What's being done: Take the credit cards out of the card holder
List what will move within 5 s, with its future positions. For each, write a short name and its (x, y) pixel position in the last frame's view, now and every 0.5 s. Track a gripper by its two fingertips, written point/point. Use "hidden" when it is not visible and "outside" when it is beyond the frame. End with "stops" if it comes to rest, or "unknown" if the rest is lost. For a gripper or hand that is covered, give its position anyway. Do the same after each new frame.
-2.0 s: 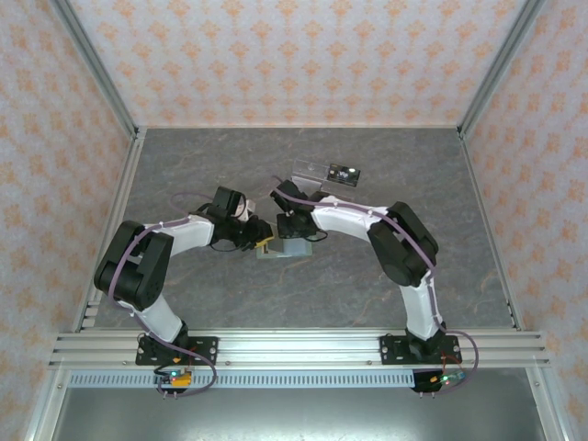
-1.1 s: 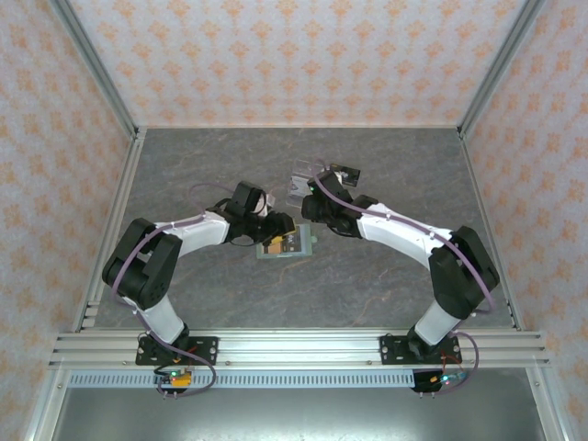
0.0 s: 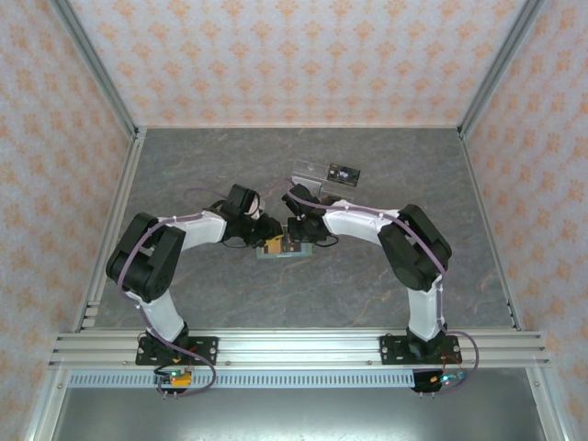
black credit card: (291, 239) (290, 239) (290, 239) (291, 238) (277, 237) (275, 213) (281, 192) (284, 190) (302, 190) (321, 180) (339, 167)
robot's left gripper: (278, 238)/(283, 235) (279, 238)/(284, 235) (280, 239)/(284, 235) (282, 237)/(283, 237) (271, 233)/(271, 233) (262, 214)/(262, 214) (273, 191)/(273, 191) (274, 190)/(274, 190) (254, 205)/(267, 195) (215, 214)/(242, 200) (213, 219)/(241, 205)
robot's right gripper: (296, 236)/(302, 236) (294, 236)/(300, 236) (294, 236)/(300, 236) (295, 235)/(301, 235) (296, 233)/(303, 234) (286, 200)/(304, 203) (284, 183)/(293, 192) (284, 180)/(286, 183) (297, 185)/(297, 185) (326, 167)/(326, 167) (342, 157)/(342, 157)

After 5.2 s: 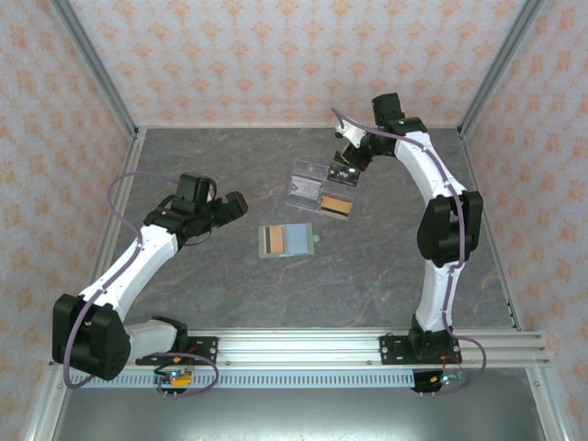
black credit card: (346, 162) (344, 171) stops
robot's left gripper: (213, 219)/(241, 205) (213, 220)/(241, 206) (214, 221)/(242, 207) (214, 221)/(242, 207) (217, 226)/(244, 212) (224, 230)/(251, 216) (243, 238)/(263, 227) (261, 237)/(267, 234) (264, 237)/(269, 235) stops
robot's right gripper: (343, 156)/(343, 156) (340, 164)/(340, 164) (337, 167)/(340, 161) (337, 163)/(343, 157) (304, 186)/(319, 184) (281, 227)/(294, 231) (279, 225)/(286, 227) (280, 227)/(285, 229) stops

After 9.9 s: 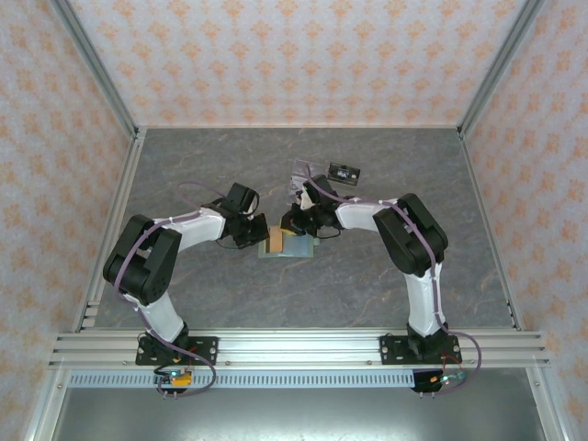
gold credit card with black stripe: (274, 239) (277, 238) (278, 239) (280, 240) (284, 239) (292, 236) (290, 225) (287, 209) (288, 200) (290, 197) (319, 184)
robot's left gripper: (266, 238)/(266, 238) (261, 241)/(263, 240) (263, 238)/(265, 237) (268, 238)/(268, 238) (267, 238)/(268, 238) (266, 238)/(268, 237) (264, 230)/(280, 220) (281, 212)/(287, 203) (284, 201)/(284, 201) (282, 197)/(283, 195) (242, 219)/(261, 205)
robot's right gripper: (280, 229)/(281, 230) (284, 228)/(284, 228) (288, 228)/(288, 228) (288, 229)/(288, 229) (293, 228)/(293, 228) (300, 223)/(300, 223) (297, 213)/(297, 213) (295, 197)/(295, 197) (294, 189)/(297, 193) (291, 192)/(291, 192) (322, 174)/(322, 174)

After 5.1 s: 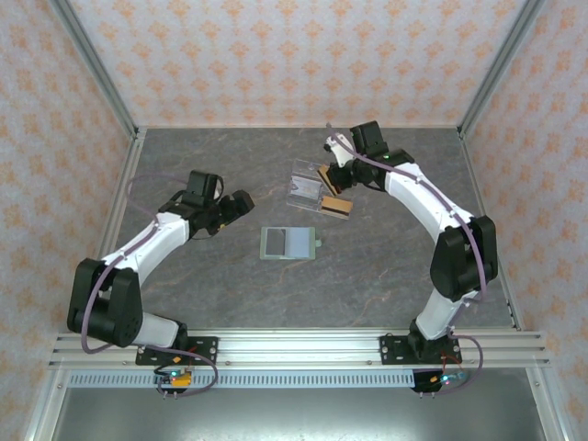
gold credit card with black stripe: (329, 180) (332, 188) (334, 195) (337, 203) (337, 205) (337, 205) (337, 205) hidden hidden hidden hidden
robot's left gripper: (226, 220)/(249, 205) (214, 222)/(241, 208) (214, 223)/(242, 209) (215, 225)/(242, 211) (216, 226)/(243, 212) (215, 231)/(243, 218) (214, 235)/(241, 221) (219, 236)/(244, 223) (240, 239)/(256, 231) (260, 245)/(268, 242) (264, 246)/(270, 243)
robot's right gripper: (330, 176)/(330, 176) (337, 188)/(337, 188) (335, 192)/(335, 192) (335, 200)/(336, 199) (336, 198)/(337, 195) (328, 190)/(338, 183) (288, 221)/(301, 219) (280, 232)/(293, 230) (285, 234)/(295, 232) stops

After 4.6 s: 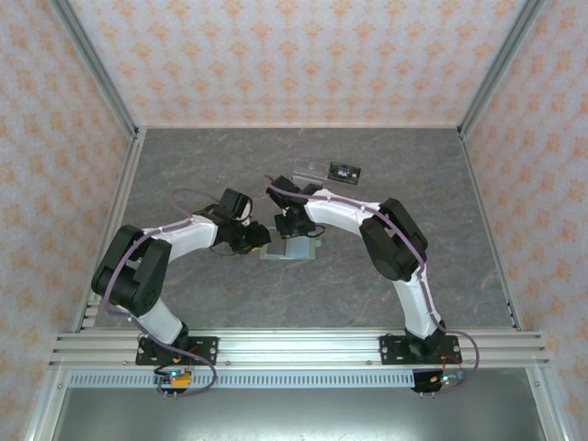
robot's left gripper: (262, 245)/(269, 242) (265, 247)/(270, 244) (265, 246)/(271, 243) (267, 244)/(274, 240) (273, 241)/(277, 238) (279, 240)/(285, 236) (289, 239)/(302, 232) (278, 236)/(286, 232) (280, 239)/(286, 235) (282, 241)/(288, 237) (284, 241)/(288, 239)
robot's right gripper: (287, 234)/(294, 232) (288, 234)/(294, 232) (288, 234)/(294, 232) (288, 234)/(294, 232) (287, 233)/(294, 232) (297, 217)/(307, 219) (310, 210)/(320, 213) (301, 222)/(308, 222) (300, 235)/(307, 235) stops

